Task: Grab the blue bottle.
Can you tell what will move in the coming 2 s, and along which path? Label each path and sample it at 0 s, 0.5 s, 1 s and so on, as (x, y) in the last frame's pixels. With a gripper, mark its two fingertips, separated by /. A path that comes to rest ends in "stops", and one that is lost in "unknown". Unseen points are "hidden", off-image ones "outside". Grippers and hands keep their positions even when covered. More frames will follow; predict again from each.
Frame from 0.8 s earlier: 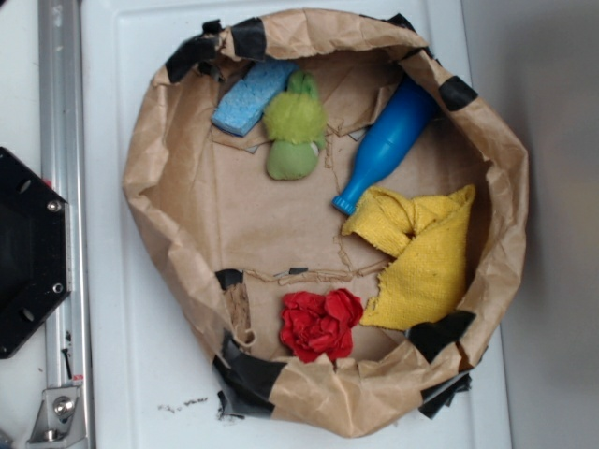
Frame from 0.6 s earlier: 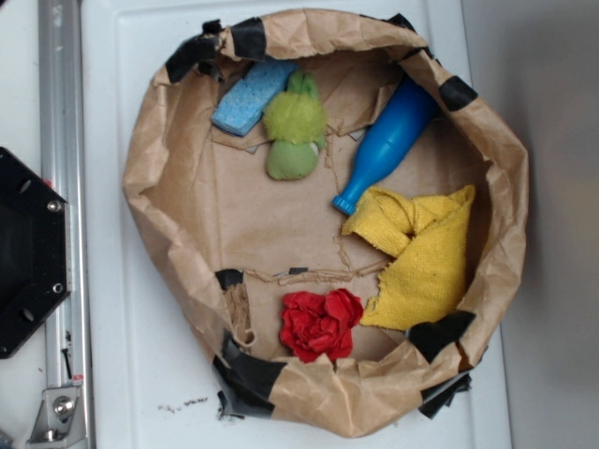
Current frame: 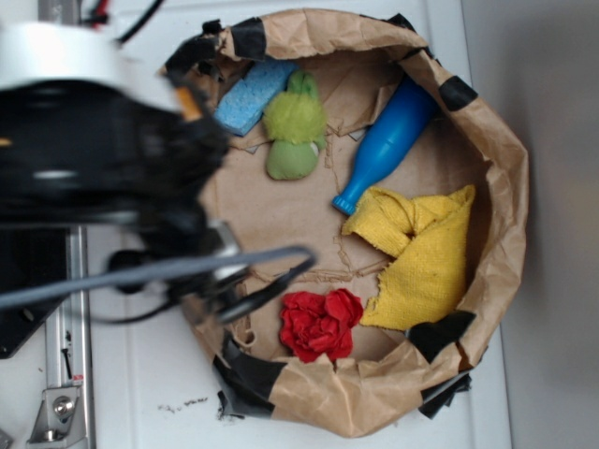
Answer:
blue plastic bottle: (389, 139) (390, 140) (391, 140) (404, 142) (387, 123)
black robot gripper: (192, 126)/(208, 196) (325, 110)/(361, 162) (373, 117)/(419, 157) (381, 126)/(429, 160) (369, 109)/(410, 151)

